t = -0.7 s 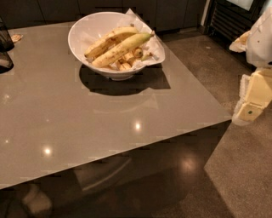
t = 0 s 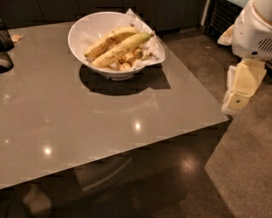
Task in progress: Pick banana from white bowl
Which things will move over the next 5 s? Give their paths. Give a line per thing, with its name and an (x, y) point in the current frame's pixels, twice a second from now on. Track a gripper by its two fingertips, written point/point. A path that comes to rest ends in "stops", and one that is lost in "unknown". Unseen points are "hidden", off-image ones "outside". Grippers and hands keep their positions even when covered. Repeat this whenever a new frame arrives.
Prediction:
white robot gripper with cream fingers: (228, 112)/(219, 42) (220, 104)/(209, 37) (212, 96)/(200, 32) (201, 85)/(188, 25) (184, 68)/(171, 14) (180, 65)/(167, 9) (168, 58)/(152, 5) (150, 50)/(133, 3) (137, 48)/(124, 10) (131, 49)/(121, 20) (130, 54)/(121, 27)

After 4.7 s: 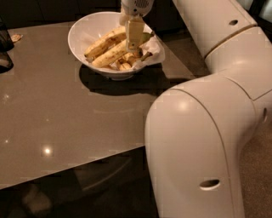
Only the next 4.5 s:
yellow banana with green tip: (122, 49) (122, 49) (122, 49) (122, 49) (123, 49) (125, 48) (129, 45) (132, 44) stops
white robot gripper with cream fingers: (131, 51)/(121, 23) (130, 55)/(121, 29) (129, 60)/(122, 36) (128, 61)/(123, 40) (130, 58)/(125, 40) (131, 55)/(127, 40) (136, 54)/(132, 40) stops

